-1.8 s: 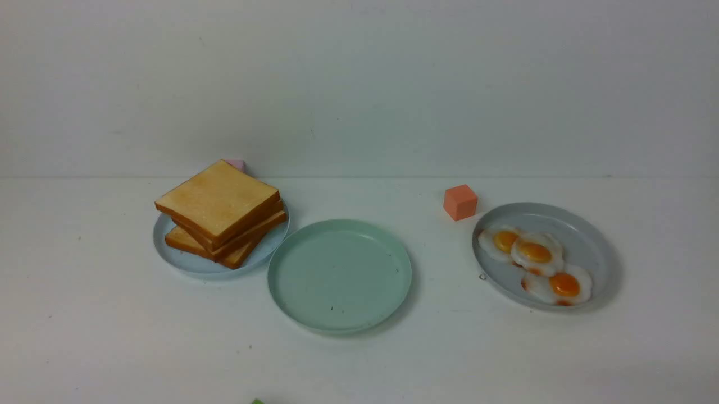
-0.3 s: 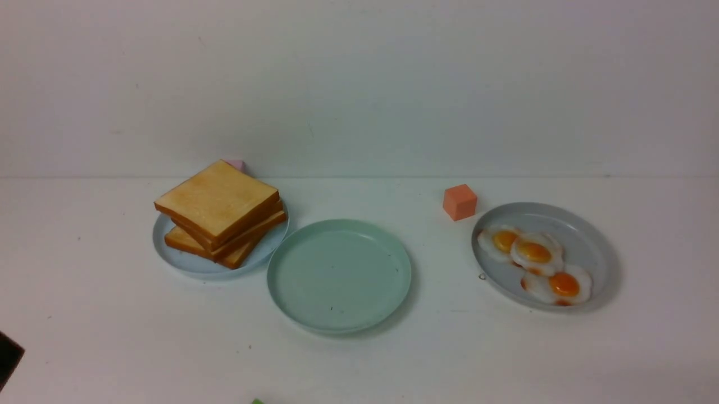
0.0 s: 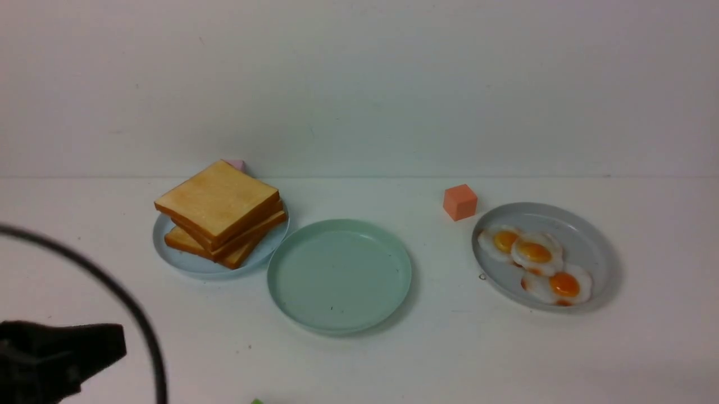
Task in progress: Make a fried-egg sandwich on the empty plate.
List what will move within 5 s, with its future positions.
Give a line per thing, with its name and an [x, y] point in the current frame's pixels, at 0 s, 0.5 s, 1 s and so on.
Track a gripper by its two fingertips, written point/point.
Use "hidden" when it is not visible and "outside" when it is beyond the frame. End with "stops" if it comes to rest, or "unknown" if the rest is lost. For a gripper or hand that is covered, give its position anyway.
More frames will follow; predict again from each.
toast slice: [217, 202] [217, 202] [217, 202] [217, 202] [222, 199] [247, 187] [272, 174] [334, 188] [346, 224] [343, 253] [340, 276]
robot's left gripper: [118, 337]/[119, 337] [203, 316]/[203, 316] [225, 269]/[225, 269] [229, 209]/[230, 209] [215, 207]/[251, 224] [220, 220]/[237, 230] [216, 193]/[221, 195] [337, 201]/[342, 206] [347, 267]/[350, 272] [341, 281]/[348, 295] [342, 215]/[374, 237]
robot's right gripper: outside outside outside outside outside outside outside outside outside outside [704, 347]/[711, 341]

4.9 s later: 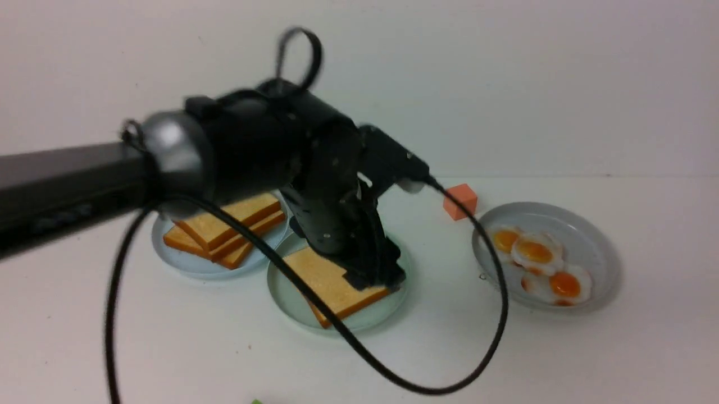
fried egg: [537, 254] [537, 254] [538, 254] [540, 254] [541, 254] [551, 246] [570, 224] [511, 222] [396, 238] [361, 246] [353, 251]
robot's left gripper: [343, 245]/[378, 277] [194, 168]/[194, 168] [71, 292]/[71, 292] [90, 292]/[90, 292] [90, 293]/[90, 293] [90, 293]/[90, 293] [90, 298]/[90, 298] [86, 296]/[86, 296] [84, 288]/[84, 288] [84, 279]/[84, 279] [84, 279]/[85, 280]
robot's right gripper: outside [583, 277]/[591, 273] [552, 247]/[574, 234] [514, 268]/[549, 240] [518, 269]/[545, 243] [543, 241]/[547, 237] [558, 224]/[562, 220] [553, 161]/[558, 158] [368, 228]/[372, 223] [353, 234]/[356, 229] [344, 235]/[348, 230]

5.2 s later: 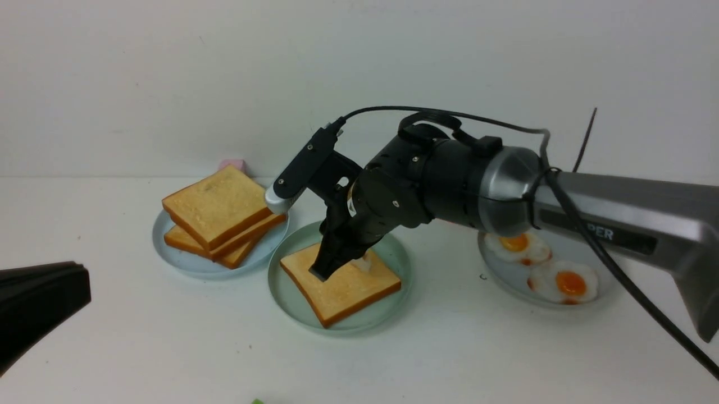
toast slice: [221, 208] [221, 208] [221, 208] [221, 208] [221, 207] [221, 206] [220, 205] [220, 205] [220, 205] [214, 197] [254, 199]
fried egg: [349, 254] [342, 263] [336, 285] stops
robot's left gripper: [85, 280]/[86, 281] [87, 287]/[89, 288] [89, 299]/[91, 301] [194, 298]/[194, 298] [233, 222]/[233, 222] [228, 206]/[246, 215] [226, 219]/[248, 234] [230, 195]/[250, 209] [229, 213]/[245, 229] [234, 218]/[239, 222] [239, 174]/[244, 178]
robot's right gripper: [334, 240]/[342, 229] [319, 256]/[345, 223] [317, 259]/[345, 229] [491, 204]/[492, 204] outside outside outside outside outside outside outside

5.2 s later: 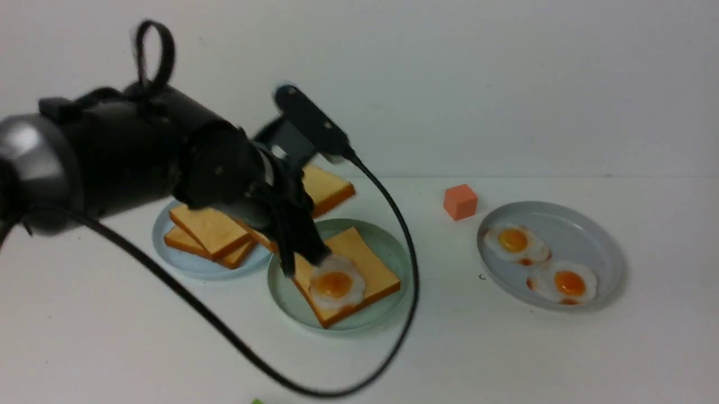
toast slice: [292, 206] [318, 239] [344, 271] [349, 276] stops
robot's left gripper: [299, 215]/[304, 220] [352, 283]/[355, 289] [355, 294]/[359, 302] [354, 280]/[370, 305] [339, 174]/[339, 174] [125, 323]/[125, 323] [94, 368]/[94, 368] stops

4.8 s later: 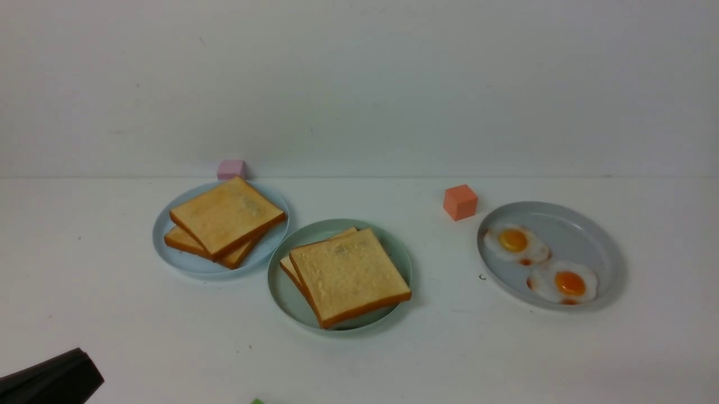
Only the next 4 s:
robot's left gripper: [93, 366]/[94, 368] [79, 361]/[79, 361] outside outside stops

